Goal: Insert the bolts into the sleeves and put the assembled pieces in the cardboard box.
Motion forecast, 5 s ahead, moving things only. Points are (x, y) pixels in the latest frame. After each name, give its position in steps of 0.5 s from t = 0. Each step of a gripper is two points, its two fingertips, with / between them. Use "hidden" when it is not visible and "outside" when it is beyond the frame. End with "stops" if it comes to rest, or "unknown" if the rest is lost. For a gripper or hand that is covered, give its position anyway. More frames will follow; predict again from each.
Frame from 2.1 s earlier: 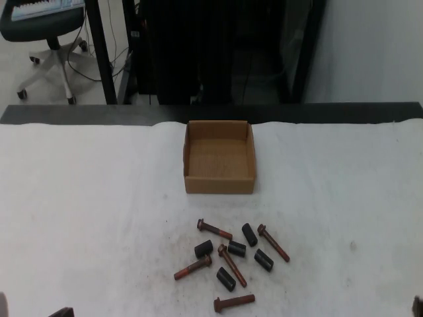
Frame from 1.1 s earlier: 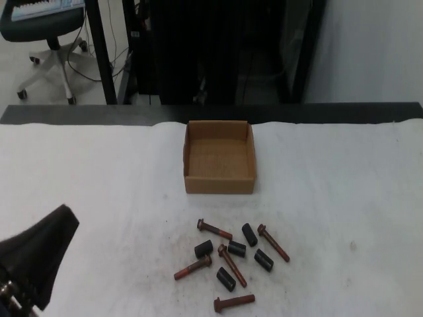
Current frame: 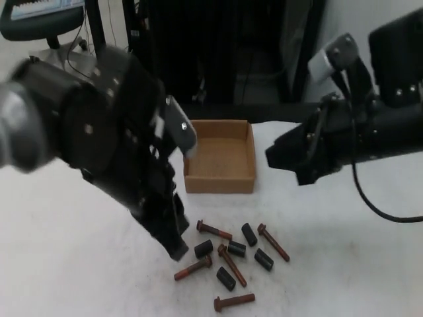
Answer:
rusty bolt: (194, 267) (194, 267) (194, 267) (194, 267) (194, 267) (194, 267) (194, 267) (194, 267) (194, 267) (194, 267) (202, 250)
left gripper: (178, 220)/(181, 230) (176, 251)/(182, 262) (182, 256)/(189, 268) (188, 261)/(196, 273) (192, 265)/(201, 277) (190, 264)/(200, 277) (188, 262)/(198, 276) (189, 262)/(198, 275) (191, 262)/(198, 273) (193, 263)/(198, 271) (203, 244)/(208, 253)
right gripper: (273, 146)/(268, 161) (253, 188)/(247, 200) (274, 172)/(269, 184) (294, 156)/(291, 167) (311, 143)/(309, 154) (312, 144)/(310, 155) (313, 145)/(311, 156) (314, 145)/(312, 156) (315, 145)/(313, 156) (316, 145)/(314, 156) (329, 148)/(327, 159)

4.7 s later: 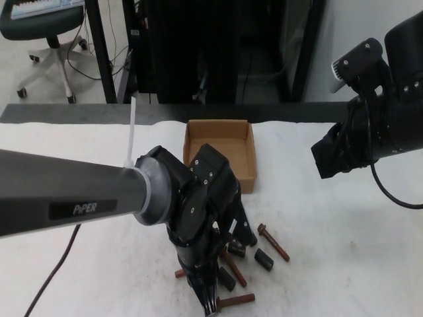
rusty bolt: (194, 267) (207, 239) (219, 212) (192, 241) (171, 251) (175, 201) (165, 214) (164, 216) (162, 231) stops
left gripper: (194, 263)/(198, 271) (210, 232)/(214, 241) (225, 201)/(230, 211) (196, 226)/(202, 237) (174, 233)/(181, 244) (175, 181)/(181, 192) (164, 195)/(172, 205) (164, 197)/(171, 208) (163, 212)/(170, 223) stops
right gripper: (317, 145)/(315, 156) (337, 150)/(335, 161) (358, 155)/(356, 166) (355, 155)/(352, 167) (347, 159)/(344, 171) (316, 178)/(314, 190) (274, 208)/(269, 219) (274, 227)/(266, 238) (276, 250)/(266, 260) (274, 252)/(263, 261) (271, 254)/(260, 263)

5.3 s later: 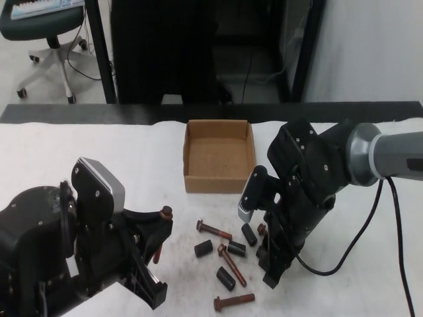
rusty bolt: (161, 234) (161, 233) (160, 232) (159, 223) (167, 202) (191, 162) (236, 154) (252, 164) (254, 170) (254, 171) (254, 174)
black sleeve: (264, 260) (263, 258) (262, 253) (261, 234) (261, 223) (263, 226) (255, 216) (252, 215) (251, 217) (251, 216) (252, 212)
left gripper: (163, 215)/(170, 226) (162, 214)/(169, 225) (161, 213)/(168, 224) (159, 204)/(167, 215) (167, 182)/(174, 194) (186, 142)/(195, 153) (233, 134)/(241, 144) (251, 143)/(258, 154) (253, 150)/(261, 161) (254, 150)/(261, 162) (253, 153)/(260, 165)
right gripper: (270, 256)/(260, 264) (269, 254)/(259, 262) (268, 249)/(258, 257) (266, 230)/(257, 238) (265, 219)/(257, 229) (266, 223)/(259, 237) (258, 214)/(250, 230) (255, 213)/(246, 229) (254, 215)/(245, 232) (254, 214)/(245, 231) (255, 210)/(246, 228)

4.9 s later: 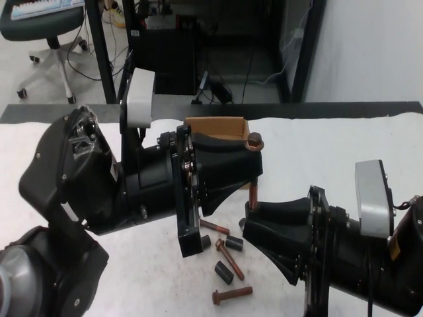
rusty bolt: (254, 172) (254, 182) (253, 187) (251, 200) (253, 229) (253, 219) (244, 184) (232, 143) (226, 143) (224, 152) (222, 157)
black sleeve: (252, 212) (251, 213) (251, 213) (251, 213) (252, 214) (252, 208) hidden hidden hidden hidden (219, 153)
left gripper: (253, 151)/(260, 162) (254, 161)/(260, 173) (254, 167)/(263, 185) (255, 171)/(263, 197) (231, 155)/(240, 181) (170, 74)/(180, 90) (159, 122)/(166, 135) (160, 203)/(165, 214) (161, 236)/(164, 246) stops
right gripper: (255, 210)/(246, 227) (255, 212)/(245, 230) (255, 212)/(245, 229) (255, 211)/(245, 229) (255, 212)/(245, 230) (255, 204)/(246, 219) (244, 171)/(236, 181) (232, 131)/(223, 137) (226, 132)/(217, 136) (225, 140)/(213, 144) (226, 138)/(208, 146)

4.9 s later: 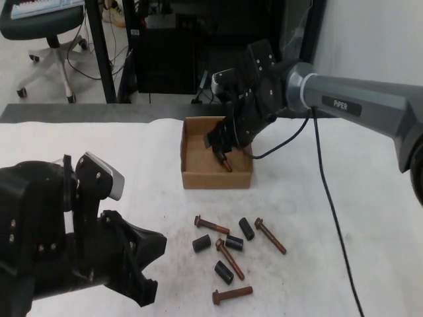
rusty bolt: (211, 225) (211, 225) (211, 225) (211, 225) (211, 225) (211, 226) (211, 227) (211, 231) stops
left gripper: (161, 236)/(165, 247) (161, 236)/(165, 247) (161, 242)/(163, 254) (160, 246)/(162, 258) (160, 248)/(162, 260) stops
right gripper: (227, 137)/(208, 144) (223, 142)/(205, 153) (220, 178)/(207, 188) (216, 202)/(207, 211) (213, 205)/(205, 216) (214, 209)/(206, 220) (213, 214)/(206, 225) (207, 219)/(204, 230) (211, 219)/(210, 230) (211, 204)/(206, 215) (204, 207)/(199, 220)

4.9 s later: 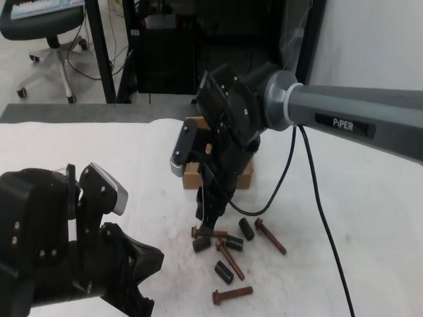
rusty bolt: (209, 233) (209, 234) (208, 235) (208, 235) (207, 233) (208, 231) (218, 202) (276, 84) (350, 123) (354, 179) (357, 215)
black sleeve: (202, 244) (203, 247) (204, 251) (205, 253) stops
left gripper: (160, 251)/(162, 263) (160, 251)/(162, 263) (160, 251)/(162, 263) (160, 251)/(162, 263) (160, 251)/(162, 263) (160, 254)/(162, 265) (163, 252)/(165, 264) (182, 233)/(184, 248) (192, 223)/(204, 228) (195, 237)/(209, 247) (196, 248)/(210, 262)
right gripper: (204, 205)/(200, 219) (203, 214)/(198, 228) (202, 222)/(197, 237) (201, 227)/(196, 241) (201, 227)/(197, 238) (202, 224)/(197, 234) (212, 192)/(207, 203) (267, 67)/(263, 81) (340, 102)/(337, 118) (345, 158)/(340, 174) (347, 193)/(343, 209)

